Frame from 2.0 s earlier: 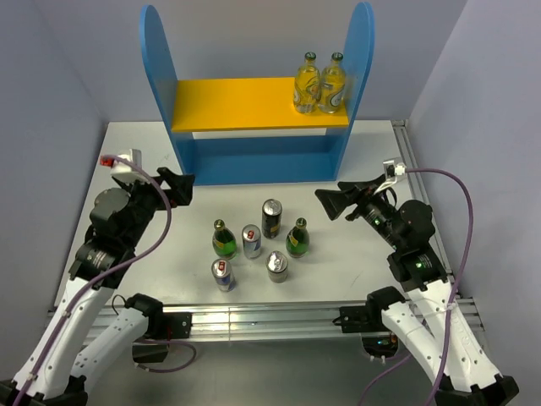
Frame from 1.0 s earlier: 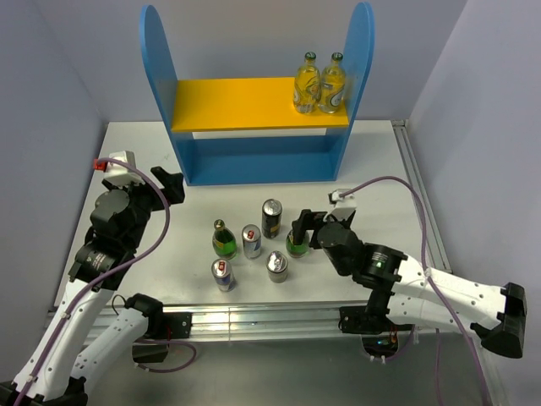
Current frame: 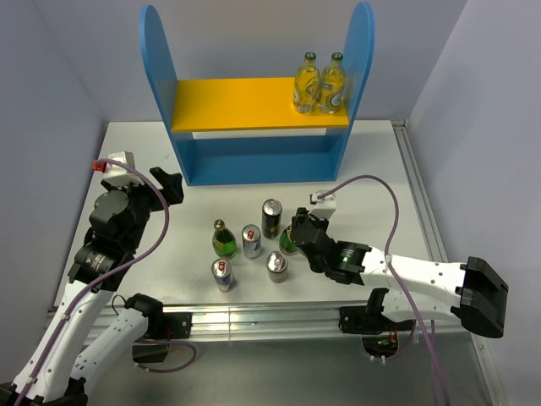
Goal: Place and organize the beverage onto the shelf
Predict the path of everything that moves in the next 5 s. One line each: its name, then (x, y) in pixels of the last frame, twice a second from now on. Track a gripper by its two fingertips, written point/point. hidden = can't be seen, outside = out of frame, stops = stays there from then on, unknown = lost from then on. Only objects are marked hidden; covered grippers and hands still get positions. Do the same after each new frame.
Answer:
green glass bottle: (292, 237) (296, 217) hidden hidden (250, 88) (246, 87) stops
robot's left gripper: (148, 180)/(179, 174) (148, 180)/(179, 174) (149, 180)/(180, 174) (151, 181)/(182, 176) (154, 183)/(185, 178) (155, 183)/(186, 178) (156, 183)/(187, 179) (161, 183)/(191, 181) (190, 193)/(220, 193) (209, 219)/(240, 220) (207, 223)/(235, 221)
robot's right gripper: (295, 218)/(305, 218) (295, 198)/(306, 197) (255, 119)/(267, 117) (240, 80)/(252, 77) (244, 59)/(256, 58) (238, 62)/(250, 61) (227, 53)/(257, 52) (234, 98)/(267, 95) (282, 173)/(314, 174) (308, 206)/(337, 207) (318, 214)/(348, 216)

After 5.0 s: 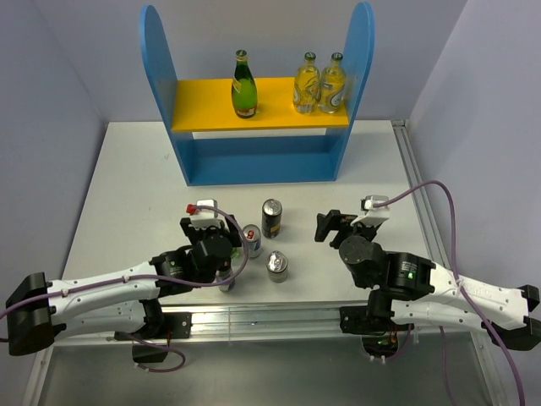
green glass bottle: (227, 241) (222, 240) (218, 218) (209, 149) (204, 96) (205, 90) (208, 86) stops
robot's left gripper: (207, 223)/(235, 221) (211, 219)/(221, 218) (209, 196)/(219, 196) (201, 118)/(212, 117) (192, 61)/(204, 60) (192, 59)/(202, 58) (196, 55)/(206, 53) (185, 61)/(218, 55) (163, 83)/(200, 76) (198, 216)/(229, 215) (209, 273)/(241, 275)
robot's right gripper: (319, 214)/(348, 216) (320, 220)/(350, 222) (319, 222)/(348, 223) (323, 222)/(351, 224) (324, 223)/(351, 225) (323, 223)/(351, 225) (322, 224)/(350, 225) stops

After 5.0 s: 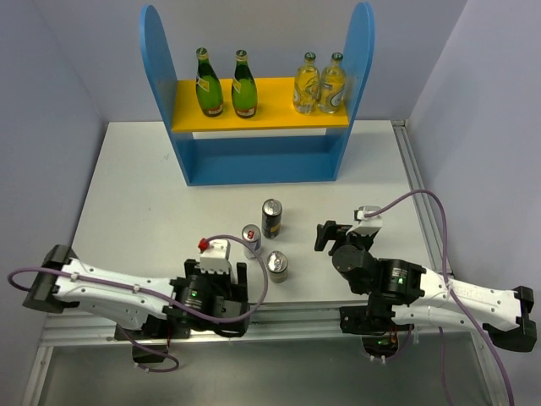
robot's left gripper: (209, 276)/(242, 278) (201, 279)/(231, 278) (210, 272)/(238, 267) (215, 263)/(235, 260) (211, 248)/(228, 245) (212, 198)/(228, 194) (207, 171)/(222, 167) (203, 164)/(217, 160) (201, 164)/(216, 159) (198, 162)/(219, 155) (197, 168)/(220, 162)

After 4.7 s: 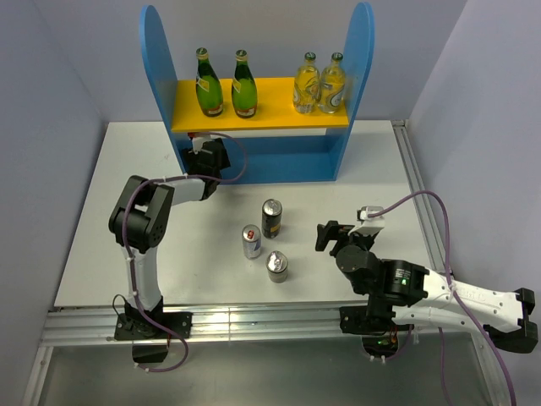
robot's left gripper: (197, 163)/(218, 156) (198, 176)/(221, 170) (211, 211)/(237, 207) (219, 250)/(245, 250) (233, 252)/(259, 254) (243, 239)/(266, 241) (240, 227)/(256, 227) (223, 187)/(239, 185) (221, 160)/(235, 158) (221, 161)/(236, 159) (217, 159)/(239, 157)

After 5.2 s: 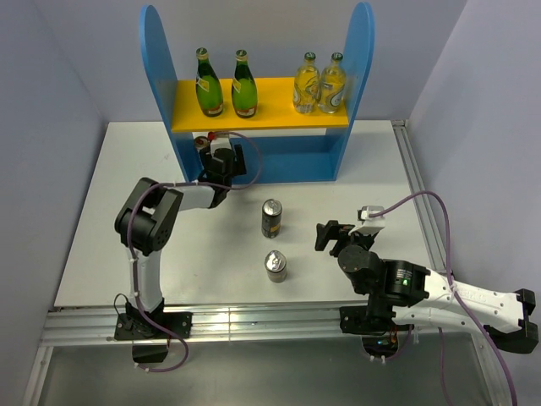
black and yellow can: (276, 266) (276, 266) (276, 266) (276, 266) (276, 266) (277, 264) (298, 258) (308, 255) (315, 251) (318, 224) (310, 178)
black and yellow can: (271, 218) (271, 218) (271, 218) (271, 218) (271, 218) (271, 218) (271, 218) (271, 218) (275, 216) (272, 209) (256, 217)
robot's left gripper: (216, 163)/(239, 160) (215, 175)/(240, 172) (219, 199)/(245, 198) (224, 225)/(249, 226) (228, 225)/(253, 227) (229, 227)/(253, 228) (238, 237)/(264, 243) (259, 234)/(284, 243) (266, 217)/(288, 222) (268, 208)/(284, 212) (251, 217)/(268, 220)
robot's right gripper: (318, 225)/(347, 225) (311, 227)/(340, 226) (281, 278)/(307, 264) (278, 293)/(305, 281) (261, 284)/(288, 272) (267, 267)/(285, 262) (288, 259)/(308, 259) (298, 255)/(318, 256) (302, 253)/(321, 255) (305, 228)/(323, 231) (297, 181)/(315, 185)

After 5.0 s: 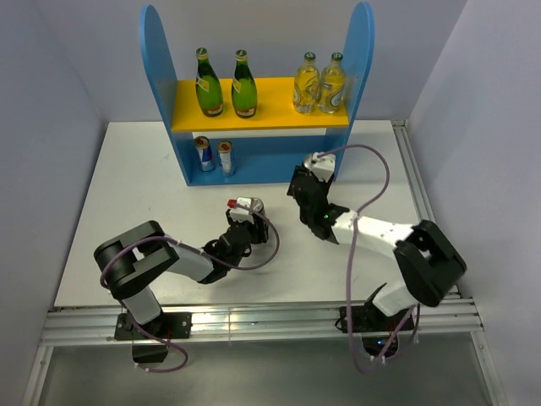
black and yellow can: (309, 175) hidden hidden hidden hidden (306, 158) (305, 158) (303, 158) hidden hidden hidden
black and yellow can: (254, 217) (252, 218) (252, 218) (252, 218) (250, 219) (251, 220) (255, 216) (265, 202) (263, 204) (263, 205) (261, 208)
robot's left gripper: (251, 217)/(268, 220) (249, 218)/(266, 221) (249, 218)/(265, 221) (249, 218)/(265, 221) (246, 220)/(263, 223) (245, 222)/(262, 226) (252, 215)/(269, 219) (259, 202)/(277, 206) (258, 205)/(275, 208) (257, 206)/(274, 209) (256, 209)/(273, 212)
robot's right gripper: (297, 178)/(315, 182) (300, 160)/(316, 164) (299, 153)/(315, 159) (296, 151)/(317, 157) (296, 151)/(318, 158) (293, 148)/(318, 155) (295, 150)/(315, 155) (296, 146)/(312, 150) (298, 141)/(314, 146) (304, 132)/(320, 139) (306, 128)/(321, 135)

